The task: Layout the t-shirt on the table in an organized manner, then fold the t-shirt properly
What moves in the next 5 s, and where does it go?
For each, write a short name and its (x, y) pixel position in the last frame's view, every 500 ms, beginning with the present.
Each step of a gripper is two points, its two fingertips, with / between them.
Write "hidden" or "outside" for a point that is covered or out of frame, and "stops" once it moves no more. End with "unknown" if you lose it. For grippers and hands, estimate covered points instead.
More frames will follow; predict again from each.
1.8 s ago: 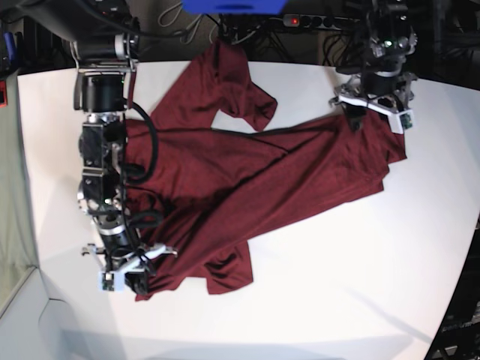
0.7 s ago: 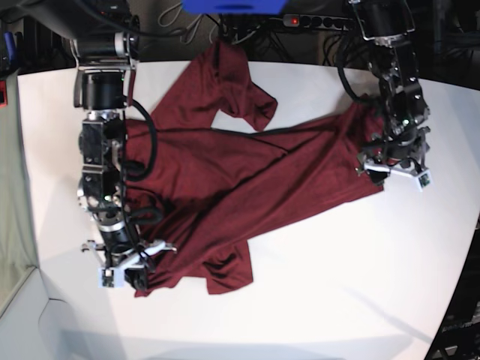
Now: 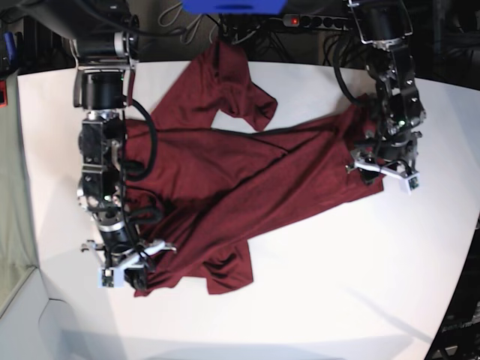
dark red t-shirt: (240, 171) (240, 171) (249, 184) (259, 197) (265, 215) (269, 237) (274, 259) (274, 263) (267, 255) (258, 245) (248, 230)
robot's left gripper: (386, 175)/(366, 184) (383, 179)/(369, 185) (381, 185)/(379, 185) (435, 251)/(434, 252) (466, 302)/(464, 303) outside outside outside outside (458, 331)/(456, 333) (438, 315)/(437, 317)
robot's right gripper: (143, 290)/(140, 290) (143, 290)/(140, 290) (142, 291)/(139, 291) (137, 307)/(134, 307) (131, 332)/(127, 332) outside outside outside outside outside (143, 337)/(140, 337)

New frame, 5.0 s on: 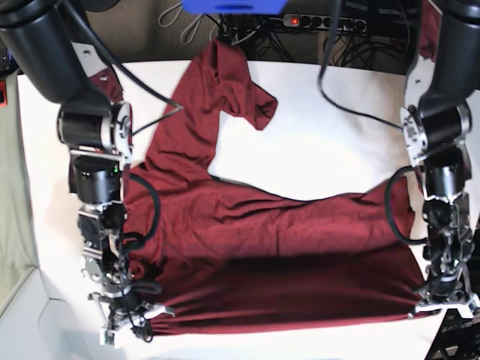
dark red t-shirt: (247, 229) (243, 218) (241, 216) (239, 214) (238, 212) stops
robot's left gripper: (436, 315)/(435, 316) (437, 303)/(413, 322) (436, 243)/(412, 258) (422, 192)/(396, 204) (405, 195)/(400, 197) (431, 240)/(430, 241) (425, 250)/(424, 251) (420, 250)/(416, 253) (432, 252)/(405, 269) (421, 203)/(396, 218) (421, 200)/(397, 216)
robot's right gripper: (143, 337)/(140, 336) (137, 312)/(124, 309) (133, 287)/(109, 282) (140, 250)/(114, 247) (138, 232)/(111, 230) (133, 213)/(106, 211) (134, 213)/(107, 211) (140, 215)/(113, 213) (140, 214)/(113, 212) (140, 203)/(114, 200) (154, 184)/(128, 182)

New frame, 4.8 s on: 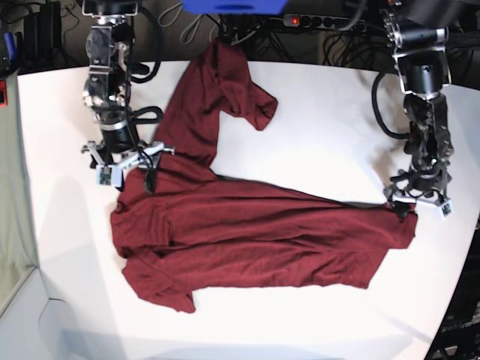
dark red t-shirt: (235, 210) (236, 210) (237, 210) (237, 209) (250, 198) (257, 193) (257, 196) (260, 207) (266, 219) (277, 196) (278, 193)
robot's left gripper: (422, 200)/(398, 215) (415, 202)/(397, 211) (407, 205)/(396, 209) (400, 200)/(400, 200) (432, 166)/(432, 166) (425, 150)/(424, 150) (425, 147)/(425, 148) (463, 219)/(462, 220) (465, 243)/(464, 243) (420, 130)/(420, 131) (415, 106)/(408, 113)
robot's right gripper: (151, 193)/(125, 191) (154, 180)/(128, 179) (153, 178)/(127, 177) (152, 176)/(126, 174) (157, 174)/(131, 174) (181, 160)/(155, 163) (168, 153)/(166, 153) (153, 220)/(151, 221) (129, 244)/(127, 244) (134, 208)/(133, 209) (136, 206)/(134, 206)

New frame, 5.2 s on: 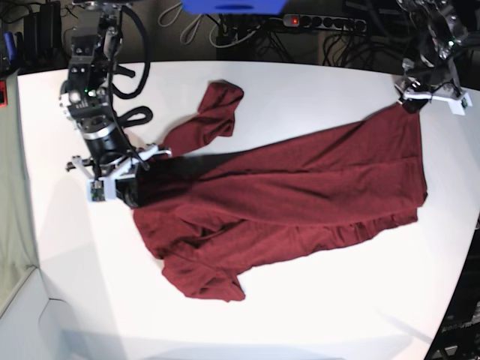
robot's left gripper: (422, 101)/(408, 113) (435, 153)/(421, 167) (423, 159)/(410, 172) (418, 164)/(404, 177) (419, 164)/(405, 176) (425, 160)/(412, 173) (422, 161)/(413, 170) (423, 158)/(413, 167) (422, 160)/(413, 169) (417, 161)/(407, 170) (407, 167)/(407, 167)

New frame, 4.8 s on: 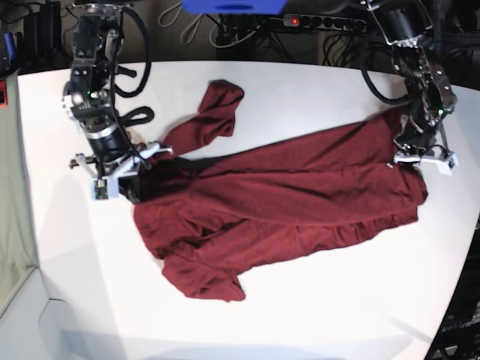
dark red t-shirt: (279, 192) (279, 192) (280, 192) (283, 192) (285, 192) (284, 185) (283, 181) (281, 190) (274, 229) (246, 239) (219, 249)
robot's left gripper: (406, 166)/(405, 167) (409, 168)/(409, 168) (426, 172)/(426, 172) (436, 141)/(436, 141) (462, 142)/(462, 142) (444, 115)/(444, 116) (427, 90)/(427, 90) (441, 148)/(441, 148) (447, 299)/(447, 299) outside (444, 322)/(444, 322)
robot's right gripper: (139, 200)/(137, 200) (140, 199)/(138, 199) (140, 198)/(139, 199) (139, 199)/(137, 199) (130, 213)/(129, 213) (119, 217)/(117, 217) (123, 207)/(121, 207) (115, 226)/(113, 226) (97, 304)/(95, 304) (57, 353)/(55, 353) (64, 274)/(63, 274)

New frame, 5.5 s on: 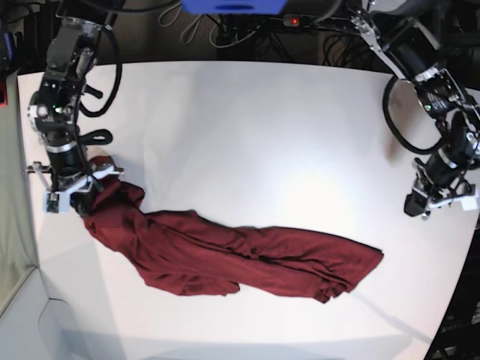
dark red t-shirt: (214, 247) (209, 243) (209, 242) (211, 240) (216, 236) (216, 236) (216, 236) (224, 225) (225, 220) stops
robot's left gripper: (411, 217)/(411, 217) (347, 286)/(325, 293) (327, 271)/(297, 277) (344, 249)/(315, 255) (349, 202)/(320, 206) (367, 253)/(339, 265) (356, 231)/(327, 238) (376, 194)/(346, 202) (361, 230)/(332, 240) (357, 229)/(327, 238) (355, 225)/(325, 234)
robot's right gripper: (87, 218)/(85, 218) (110, 182)/(101, 183) (112, 166)/(100, 167) (111, 169)/(100, 170) (111, 175)/(100, 176) (112, 174)/(100, 176) (111, 183)/(99, 184) (111, 188)/(99, 189) stops

